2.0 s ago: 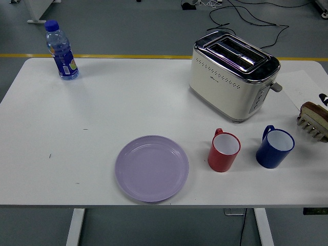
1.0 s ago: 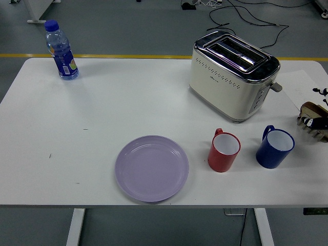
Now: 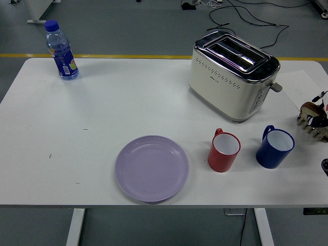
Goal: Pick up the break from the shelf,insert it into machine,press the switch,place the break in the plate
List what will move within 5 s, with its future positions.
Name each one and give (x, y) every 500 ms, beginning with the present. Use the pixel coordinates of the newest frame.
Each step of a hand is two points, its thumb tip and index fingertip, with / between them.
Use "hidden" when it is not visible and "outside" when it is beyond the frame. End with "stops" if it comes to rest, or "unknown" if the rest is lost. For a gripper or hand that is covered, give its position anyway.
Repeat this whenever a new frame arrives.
slice of bread: (316, 120) (316, 119) (317, 110) (323, 84) (318, 37) (271, 13) (238, 22) (234, 33) (235, 39) (238, 40) (235, 47)
five-fingered robot hand: (309, 116)/(313, 101) (314, 113)/(315, 102) (318, 105)/(320, 94) outside (327, 7)/(327, 2) (275, 1)/(279, 0) (239, 2)/(243, 0) (235, 18)/(236, 7) (236, 25)/(237, 13) (238, 25)/(239, 14) (233, 35)/(232, 22)

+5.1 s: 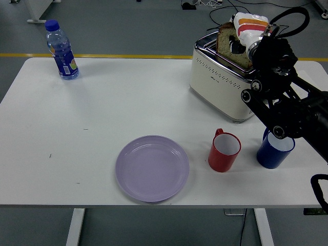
slice of bread: (234, 48) (230, 55) (230, 55) (230, 55) (230, 55) (230, 55) (230, 56) (229, 58) (227, 62) (230, 57) (231, 53)
gray toaster lever: hidden hidden hidden (276, 89) (276, 89) (276, 89) (275, 89) (274, 92) (272, 96) (274, 92) (276, 88)
five-fingered robot hand: (232, 37)/(231, 24) (227, 42)/(237, 5) (254, 22)/(270, 0) (307, 16)/(315, 8) (300, 67)/(297, 54) (286, 92)/(283, 82) (280, 96)/(277, 88) (279, 98)/(275, 91) (278, 102)/(274, 95) (282, 104)/(279, 97) (290, 94)/(296, 84)

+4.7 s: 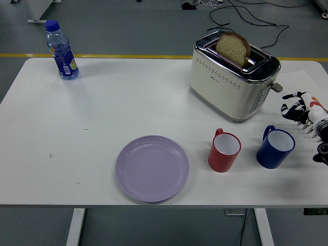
five-fingered robot hand: (284, 105)/(283, 98) (293, 87)/(305, 74) (293, 66)/(314, 47) (256, 37)/(272, 11) (226, 38)/(235, 13) (215, 42)/(221, 18) (222, 45)/(229, 24) (230, 46)/(239, 29) (228, 48)/(236, 34) (230, 49)/(236, 36) (226, 40)/(231, 28)

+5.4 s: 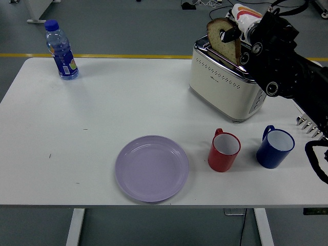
slice of bread: (224, 42) (225, 11) (210, 24) (190, 60) (167, 132) (151, 154) (144, 163) (134, 168) (125, 168) (130, 165) (135, 164)
purple plate: (152, 169) (152, 169) (152, 169) (152, 169) (152, 169) (152, 169) (151, 169) (145, 172) (141, 175) (144, 173) (147, 171)
five-fingered robot hand: (222, 32)/(225, 20) outside outside (202, 40)/(208, 27) (177, 114)/(185, 101) (161, 138)/(171, 125) (155, 147)/(162, 137) (145, 152)/(151, 141) (137, 153)/(143, 139) (140, 151)/(142, 136) (145, 149)/(139, 132)

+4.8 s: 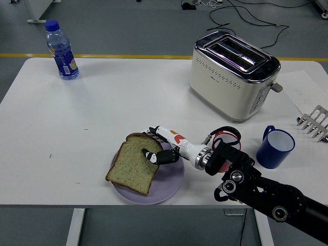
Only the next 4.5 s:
five-fingered robot hand: (143, 150)/(142, 134) (146, 144)/(139, 123) (149, 113)/(141, 81) (150, 75)/(142, 34) outside outside outside outside outside outside

